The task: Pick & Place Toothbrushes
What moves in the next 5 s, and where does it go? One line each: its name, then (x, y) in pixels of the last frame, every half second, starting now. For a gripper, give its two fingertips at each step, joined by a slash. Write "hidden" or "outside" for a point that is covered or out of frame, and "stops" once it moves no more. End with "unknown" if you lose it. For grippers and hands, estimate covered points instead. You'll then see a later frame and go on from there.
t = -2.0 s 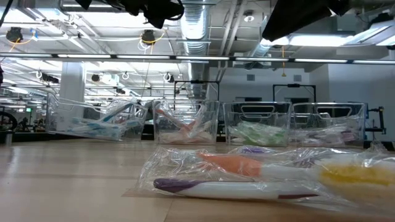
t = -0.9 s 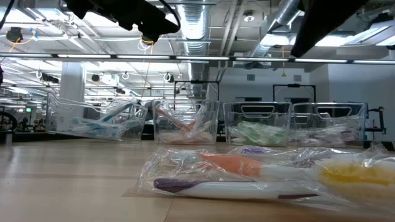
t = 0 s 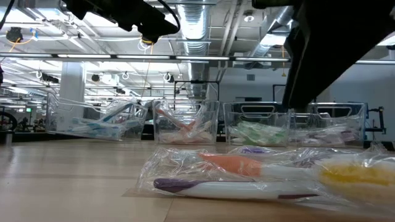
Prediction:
wrapped purple and white toothbrush: (307, 154) (307, 154) (307, 154) (307, 154) (307, 154) (311, 155) (320, 157) (339, 133) (345, 81) (339, 51) (318, 63)
robot's left gripper: (174, 29)/(162, 19) (174, 29)/(162, 19) (174, 30)/(162, 19) (174, 29)/(162, 19) (174, 28)/(161, 18) (174, 26)/(161, 16) (174, 27)/(161, 16) (172, 29)/(159, 18) (172, 30)/(159, 19) (167, 42)/(153, 33) (166, 47)/(152, 39)
robot's right gripper: (290, 104)/(285, 104) (303, 117)/(289, 112) (308, 121)/(290, 117) (306, 124)/(283, 118) (326, 167)/(296, 154) (348, 195)/(317, 183) (334, 188)/(331, 187) (345, 157)/(345, 156) (349, 71)/(349, 71) (325, 47)/(325, 47) (309, 59)/(309, 59)

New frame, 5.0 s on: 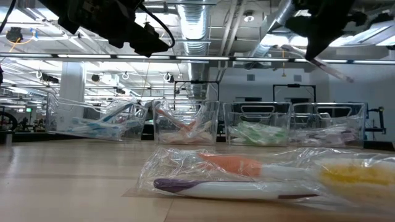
wrapped purple and white toothbrush: (318, 63) (323, 65) (323, 92) (324, 108) (324, 125) (325, 131) stops
robot's left gripper: (166, 47)/(152, 39) (166, 47)/(152, 38) (167, 46)/(153, 38) (166, 46)/(153, 38) (166, 47)/(152, 38) (162, 54)/(148, 47) (165, 51)/(150, 43) (165, 50)/(151, 42) (166, 48)/(152, 40) (162, 54)/(148, 47) (163, 41)/(147, 32)
robot's right gripper: (309, 59)/(309, 59) (315, 59)/(315, 59) (317, 84)/(317, 84) (313, 93)/(313, 93) (311, 112)/(318, 110) (308, 109)/(322, 106) (300, 82)/(311, 85) (302, 60)/(311, 69) (316, 55)/(325, 64) (316, 39)/(321, 52) (301, 19)/(306, 36)

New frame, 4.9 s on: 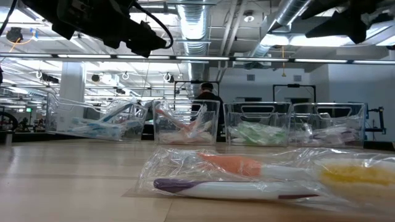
robot's right gripper: (302, 19)/(306, 36) (298, 11)/(302, 30) (301, 12)/(304, 33) (367, 76)/(379, 91) outside outside outside outside outside outside outside

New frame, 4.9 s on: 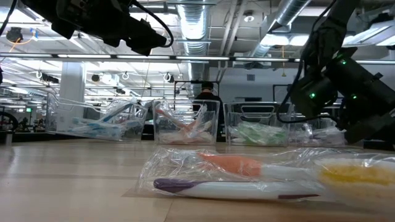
wrapped orange and white toothbrush: hidden hidden hidden hidden hidden (372, 131) (317, 87) (237, 22) (205, 16) (194, 23) (191, 27)
robot's left gripper: (164, 40)/(148, 31) (161, 46)/(144, 37) (161, 46)/(144, 37) (161, 46)/(144, 37) (161, 46)/(145, 36) (161, 46)/(144, 36) (153, 12)/outside (158, 5)/outside outside (195, 11)/outside (191, 4)/outside
robot's right gripper: outside outside outside outside outside (374, 148)/(374, 148) (294, 77)/(294, 78) outside outside outside outside

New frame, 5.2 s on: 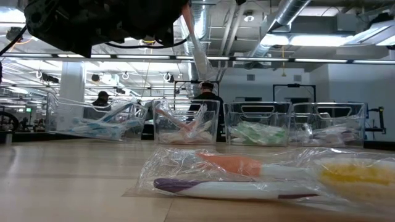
wrapped orange and white toothbrush: (191, 28) (191, 31) (188, 35) (191, 34) (185, 69) (190, 89) (197, 123) stops
robot's left gripper: (188, 0)/outside (188, 2)/(187, 2) (185, 7)/(185, 7) (193, 29)/(193, 30) (187, 66)/(187, 67) (191, 79)/(191, 82) (190, 81)/(190, 86) (167, 22)/(162, 20) outside outside outside
robot's right gripper: outside outside/(191, 3) outside outside outside outside outside outside/(252, 2) (245, 2)/(254, 12) (246, 2)/(254, 14) (254, 1)/(257, 20)

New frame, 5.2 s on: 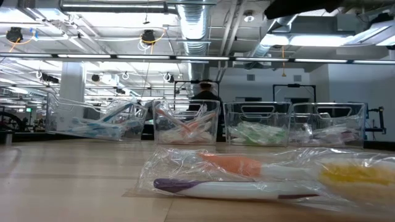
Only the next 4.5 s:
robot's right gripper: outside/(266, 17) (257, 3)/(258, 27) (266, 4)/(261, 31) outside/(286, 14) outside outside/(302, 12) outside/(303, 19) (303, 11)/(284, 38) (300, 12)/(281, 39) (300, 11)/(281, 39)

